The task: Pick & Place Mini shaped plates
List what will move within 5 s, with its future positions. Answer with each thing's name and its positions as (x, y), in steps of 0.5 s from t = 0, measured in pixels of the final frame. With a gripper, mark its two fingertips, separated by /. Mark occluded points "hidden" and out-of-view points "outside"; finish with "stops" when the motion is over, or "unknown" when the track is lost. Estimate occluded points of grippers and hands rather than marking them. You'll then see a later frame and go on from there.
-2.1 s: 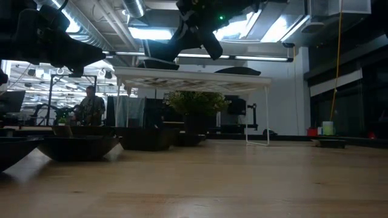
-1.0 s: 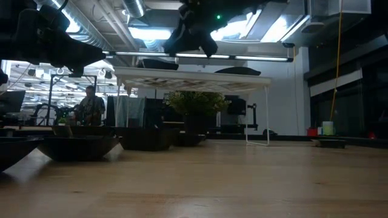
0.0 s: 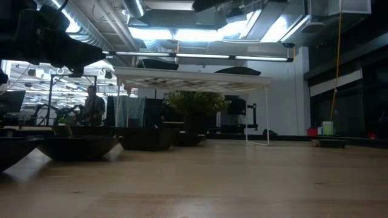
robot's right gripper: (202, 1)/(193, 6) (245, 15)/(229, 27) (330, 40)/(306, 59) (368, 66)/(343, 82) outside outside outside outside outside outside outside

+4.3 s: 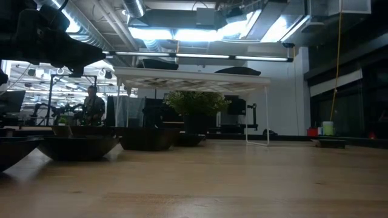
mini black square plate: hidden hidden hidden hidden hidden hidden (270, 53) (231, 54) (196, 51) (192, 58) (194, 66)
robot's right gripper: outside outside outside outside outside outside (304, 52)/(304, 51) (210, 42)/(210, 41) (190, 44)/(190, 44) (188, 53)/(188, 53) (190, 63)/(190, 62)

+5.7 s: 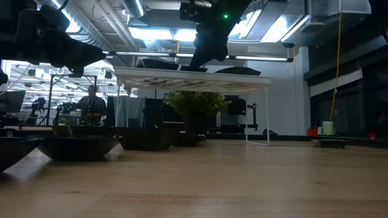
robot's right gripper: (191, 68)/(191, 66) (188, 67)/(189, 64) (203, 49)/(203, 48) (256, 48)/(253, 51) (338, 57)/(334, 60) outside outside outside outside outside outside

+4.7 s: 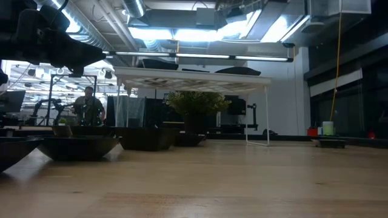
black square bowl: hidden (376, 97) (317, 60) (219, 26) (173, 17) (165, 28) (163, 42) (161, 56) (159, 64) stops
robot's right gripper: outside outside (326, 42)/(326, 42) (216, 7)/(216, 7) (177, 15)/(177, 15) (168, 25)/(168, 25) (162, 42)/(162, 42) (169, 52)/(168, 50) (169, 53)/(168, 51) (178, 35)/(177, 34) (234, 45)/(229, 46)

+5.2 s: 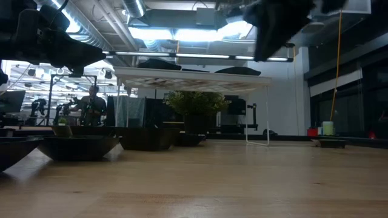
robot's right gripper: (260, 61)/(254, 60) (308, 96)/(305, 92) (338, 119)/(335, 114) (338, 134)/(334, 129) (335, 140)/(332, 135) (330, 141)/(329, 138) (329, 141)/(328, 138) (313, 128)/(309, 125) (328, 123)/(320, 120) (331, 133)/(323, 128) (340, 147)/(331, 142)

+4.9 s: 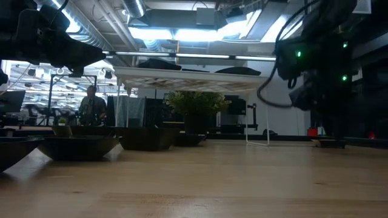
mini black square plate: (330, 144) (327, 144) (319, 142) (315, 124) (318, 99) (302, 76) (260, 53) (217, 30) (199, 39) (197, 52) (199, 59)
robot's right gripper: (338, 144)/(330, 139) (336, 147)/(329, 142) (331, 143)/(331, 143) (325, 119)/(325, 119) (319, 88)/(319, 88) (318, 67)/(318, 67) (276, 22)/(276, 22) (225, 19)/(225, 19) (207, 36)/(207, 36) (202, 49)/(202, 49) (206, 55)/(206, 55)

